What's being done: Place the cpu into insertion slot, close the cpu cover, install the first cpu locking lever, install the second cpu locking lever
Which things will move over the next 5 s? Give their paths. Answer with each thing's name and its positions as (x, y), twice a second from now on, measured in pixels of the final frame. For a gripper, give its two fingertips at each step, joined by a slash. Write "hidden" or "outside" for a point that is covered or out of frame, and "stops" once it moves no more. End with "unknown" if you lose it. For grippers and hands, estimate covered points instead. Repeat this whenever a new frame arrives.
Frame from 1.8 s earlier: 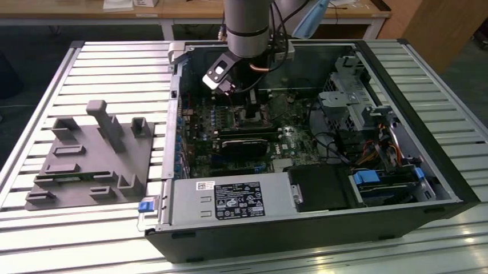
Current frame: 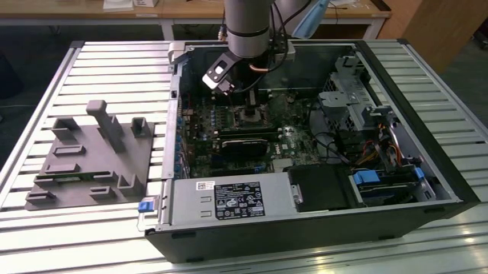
gripper: (251, 119)/(251, 118) (251, 119)/(250, 119) (250, 120)/(250, 120) (250, 120)/(250, 120) (250, 120)/(250, 120) (251, 119)/(251, 119) (251, 116)/(251, 116) (252, 112)/(252, 112) (252, 109)/(252, 109) (253, 106)/(253, 106) (253, 105)/(253, 105)

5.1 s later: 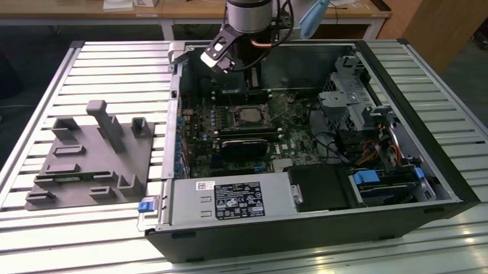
gripper: (253, 105)/(253, 105) (254, 105)/(254, 105) (255, 105)/(255, 105) (257, 105)/(257, 105) (258, 105)/(258, 105) (260, 105)/(260, 104) (263, 104)/(263, 104) (269, 104)/(269, 104) (275, 104)/(275, 104) (281, 103)/(281, 103) (287, 103)/(287, 103)

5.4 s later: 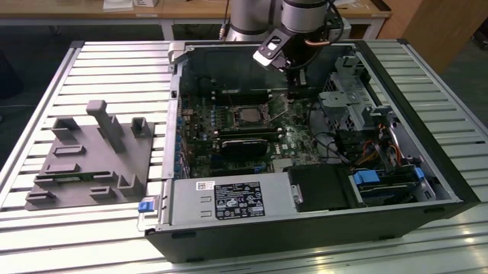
cpu locking lever: (278, 116) (278, 116) (278, 116) (278, 116) (278, 116) (278, 116) (276, 115) (274, 114) (272, 114) (269, 114) (267, 114)
gripper: (291, 103)/(291, 103) (294, 103)/(294, 103) (294, 105)/(294, 105) (293, 106)/(293, 106) (292, 108)/(292, 108) (290, 108)/(290, 108) (287, 109)/(287, 108) (284, 109)/(284, 109) (279, 109)/(279, 109) (274, 110)/(274, 109) (268, 110)/(268, 110)

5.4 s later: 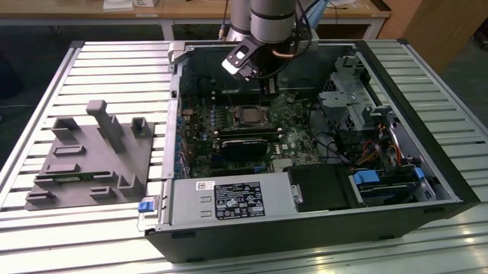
gripper: (265, 110)/(265, 110) (260, 110)/(260, 110) (256, 111)/(256, 111) stops

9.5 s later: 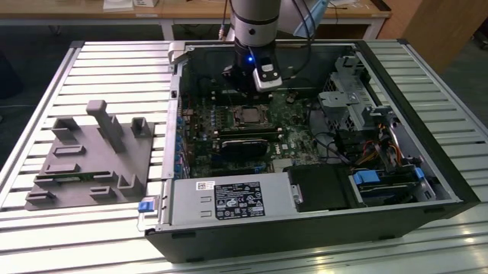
gripper: (251, 109)/(250, 109) (250, 109)/(250, 109) (250, 108)/(250, 108) (249, 108)/(249, 108) (249, 108)/(249, 108) (249, 109)/(249, 109) (249, 109)/(249, 109) (249, 111)/(249, 111) (247, 114)/(247, 114) (245, 115)/(244, 115) (243, 117)/(243, 117)

